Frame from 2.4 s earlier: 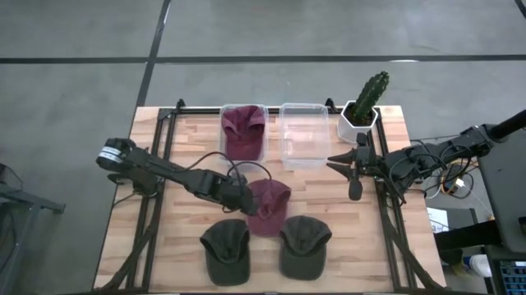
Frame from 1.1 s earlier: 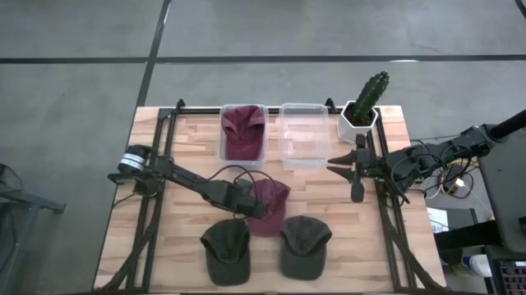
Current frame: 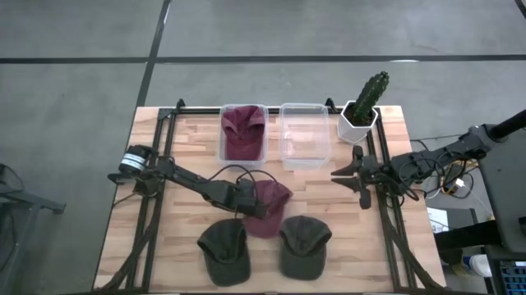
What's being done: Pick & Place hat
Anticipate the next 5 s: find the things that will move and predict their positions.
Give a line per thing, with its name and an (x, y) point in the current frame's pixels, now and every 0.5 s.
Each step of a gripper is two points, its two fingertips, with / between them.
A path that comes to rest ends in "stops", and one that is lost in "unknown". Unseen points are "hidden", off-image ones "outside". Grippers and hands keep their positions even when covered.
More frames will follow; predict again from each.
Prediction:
maroon cap: (267, 208) (272, 199) (272, 182) (256, 136) (246, 125) (246, 130) stops
robot's left gripper: (252, 204)/(252, 204) (254, 195)/(254, 195) (260, 178)/(260, 178) (239, 133)/(239, 133) (229, 122)/(229, 122) (230, 127)/(230, 127) (229, 129)/(231, 129) (230, 130)/(231, 130) (231, 132)/(232, 132) (229, 130)/(236, 130) (230, 112)/(237, 112)

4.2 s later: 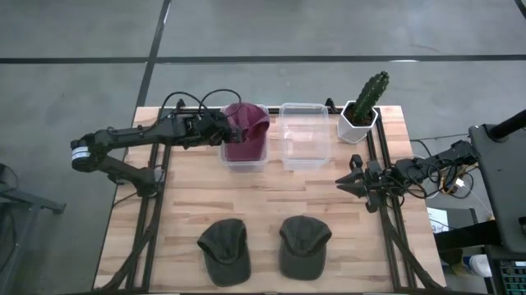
robot's left gripper: (230, 132)/(233, 132) (231, 125)/(237, 125) (230, 113)/(237, 114) (230, 124)/(237, 125) (230, 109)/(238, 110) (239, 153)/(244, 157) (232, 204)/(237, 207) (226, 242)/(234, 244) (206, 263)/(213, 265) (198, 259)/(206, 261) (198, 256)/(206, 258)

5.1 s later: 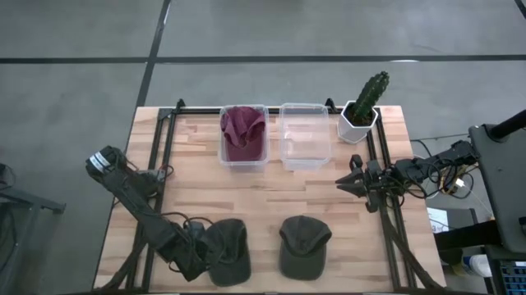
dark gray cap: (225, 252) (225, 252) (225, 252) (225, 252) (225, 252) (225, 252) (225, 252) (227, 252) (227, 252) (231, 250) (239, 239)
robot's left gripper: (198, 256)/(206, 258) (203, 256)/(211, 258) (201, 259)/(209, 261) (200, 257)/(208, 260) (204, 256)/(215, 261) (203, 257)/(215, 261) (201, 254)/(213, 257) (206, 251)/(217, 254) (209, 248)/(218, 249) (214, 244)/(214, 244) (227, 235)/(227, 235)

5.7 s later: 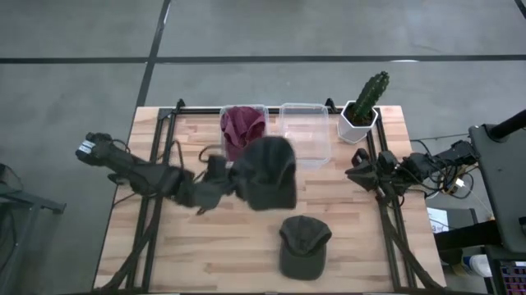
dark gray cap: (266, 174) (283, 142) (291, 124) (292, 121) (292, 119) (292, 118) (293, 123) stops
robot's left gripper: (254, 171)/(254, 171) (272, 137)/(272, 137) (276, 121)/(276, 121) (279, 118)/(279, 118) (278, 118)/(278, 118) (278, 117)/(278, 117) (280, 121)/(280, 121) (279, 121)/(280, 121) (280, 122)/(280, 122) (281, 123)/(282, 124) (282, 125)/(283, 126)
robot's right gripper: (348, 176)/(346, 173) (354, 167)/(350, 159) (333, 150)/(336, 138) (320, 141)/(327, 129) (321, 134)/(330, 124) (317, 134)/(325, 124) (311, 130)/(318, 120) (305, 133)/(311, 123) (308, 123)/(315, 117) (311, 120)/(312, 120) (312, 121)/(312, 120)

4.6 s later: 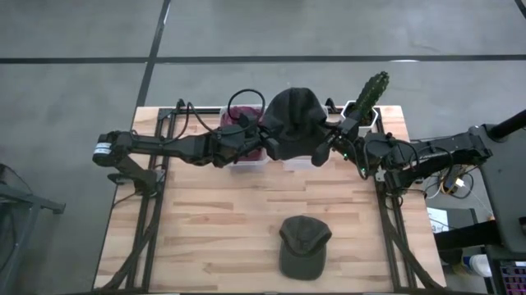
dark gray cap: (295, 124) (295, 125) (295, 125) (304, 121) (306, 121) (307, 122) (308, 123) (308, 125) (307, 127) (306, 128) (305, 131)
robot's left gripper: (281, 124)/(282, 124) (282, 125)/(283, 126) (279, 123)/(284, 127) (273, 116)/(282, 124) (257, 104)/(266, 113) (246, 101)/(256, 110) (244, 98)/(254, 107) (245, 97)/(255, 106) (248, 105)/(257, 114) (219, 109)/(227, 117) (214, 111)/(222, 119)
robot's right gripper: (312, 120)/(312, 120) (312, 120)/(312, 120) (312, 120)/(312, 120) (321, 116)/(321, 116) (326, 110)/(326, 110) (320, 112)/(320, 112) (323, 115)/(323, 115) (323, 116)/(323, 116) (323, 119)/(323, 119) (320, 119)/(320, 119) (316, 120)/(319, 120)

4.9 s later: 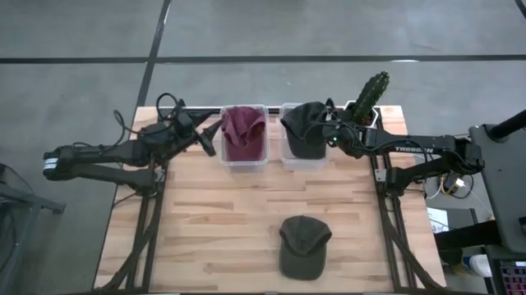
dark gray cap: (304, 247) (304, 247) (304, 247) (304, 247) (304, 247) (304, 247) (304, 247) (304, 247) (303, 247) (307, 222) (313, 190)
robot's left gripper: (213, 110)/(221, 118) (214, 111)/(222, 119) (214, 113)/(222, 121) (220, 129)/(226, 139) (222, 139)/(227, 148) stops
robot's right gripper: (317, 121)/(319, 121) (312, 123)/(318, 122) (304, 127)/(308, 124) (317, 193)/(319, 190) (338, 243)/(341, 240) (328, 255)/(335, 251) (323, 254)/(332, 250) (317, 249)/(325, 245) (311, 249)/(318, 247) (312, 246)/(312, 246) (317, 205)/(317, 205)

